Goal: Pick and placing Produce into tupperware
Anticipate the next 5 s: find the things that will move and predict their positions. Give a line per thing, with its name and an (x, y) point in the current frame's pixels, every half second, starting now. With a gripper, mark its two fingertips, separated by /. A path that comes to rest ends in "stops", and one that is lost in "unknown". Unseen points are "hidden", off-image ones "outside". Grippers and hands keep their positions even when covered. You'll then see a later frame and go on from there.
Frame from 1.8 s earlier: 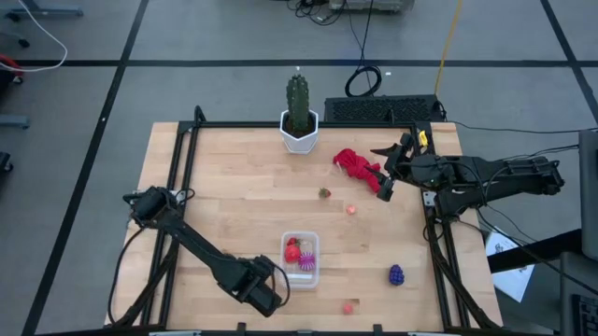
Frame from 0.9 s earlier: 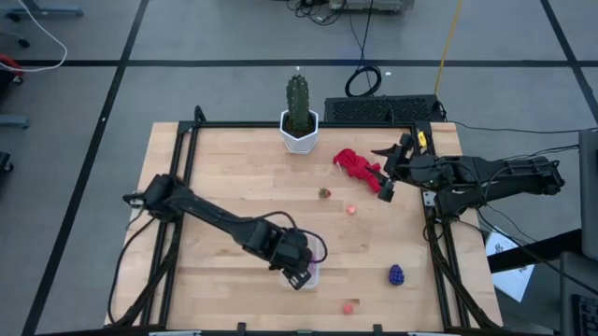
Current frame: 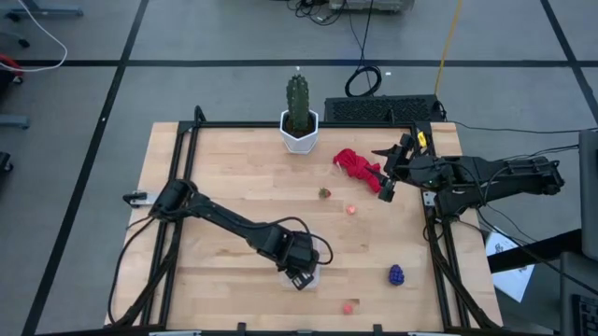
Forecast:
robot's left gripper: (293, 264)/(297, 270) (293, 263)/(297, 268) (293, 262)/(298, 269) (292, 258)/(299, 267) (258, 224)/(265, 234) (213, 208)/(222, 215) (209, 209)/(218, 216) stops
robot's right gripper: (366, 167)/(372, 152) (366, 167)/(372, 152) (366, 167)/(372, 152) (366, 167)/(372, 152) (366, 167)/(371, 153) (351, 189)/(353, 174) (336, 208)/(335, 194) (326, 199)/(327, 186) (327, 196)/(328, 183) (327, 201)/(326, 189) (325, 195)/(325, 183)

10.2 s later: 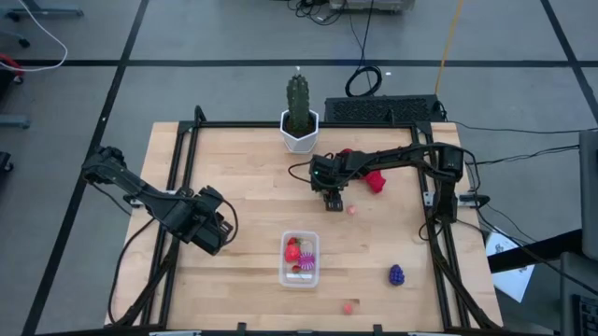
strawberry with green leaves: (324, 193) hidden hidden hidden hidden hidden hidden hidden hidden hidden (306, 244)
robot's right gripper: (325, 199)/(324, 189) (325, 199)/(324, 192) (327, 194)/(326, 186) (313, 214)/(312, 205) (307, 238)/(304, 228) (304, 255)/(302, 245) (307, 258)/(306, 248) (307, 255)/(306, 245) (307, 256)/(305, 245) (308, 257)/(305, 243) (327, 246)/(324, 231)

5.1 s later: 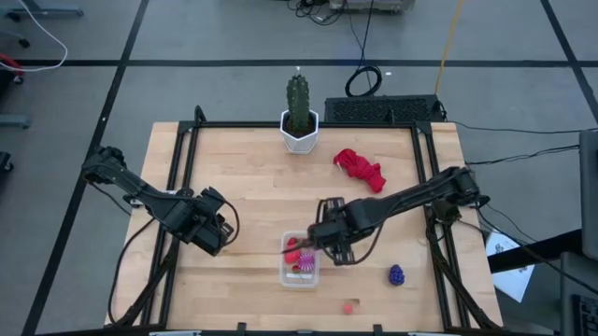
robot's right gripper: (332, 241)/(330, 226) (350, 223)/(349, 209) (352, 214)/(350, 201) (353, 216)/(351, 203) (354, 213)/(352, 201) (353, 213)/(351, 201) (353, 211)/(353, 203) (343, 217)/(342, 209) (316, 247)/(314, 239) (309, 257)/(306, 249) (309, 248)/(306, 240)

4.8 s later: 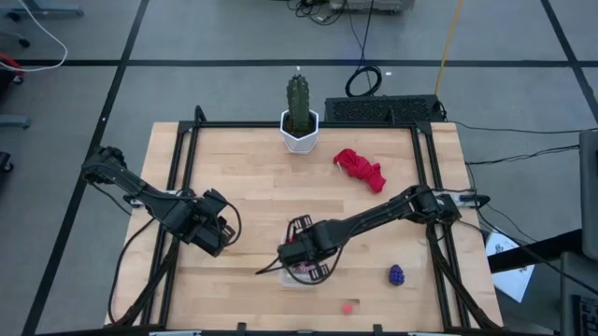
robot's right gripper: (307, 252)/(304, 244) (310, 248)/(307, 240) (309, 248)/(306, 240) (309, 248)/(306, 240) (310, 248)/(306, 240) (310, 249)/(306, 240) (311, 251)/(304, 237) (334, 241)/(331, 224) (380, 230)/(385, 214) (388, 250)/(396, 239) (383, 256)/(384, 242)

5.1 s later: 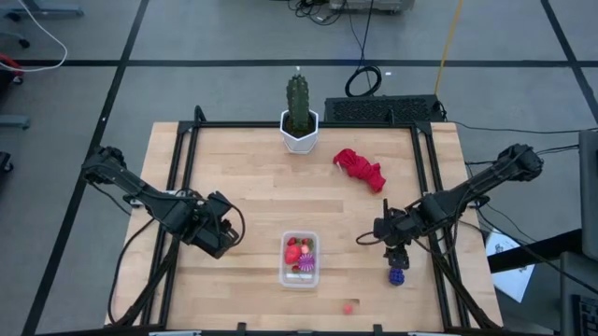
robot's left gripper: (222, 213)/(229, 222) (225, 217)/(233, 225) (227, 220)/(235, 228) stops
robot's right gripper: (384, 257)/(384, 242) (390, 275)/(381, 260) (394, 279)/(380, 268) (409, 280)/(394, 271) (408, 282)/(393, 275) (406, 286)/(392, 278) (406, 287)/(392, 277) (408, 288)/(390, 275) (407, 289)/(390, 275) (408, 287)/(390, 275) (404, 283)/(387, 272)

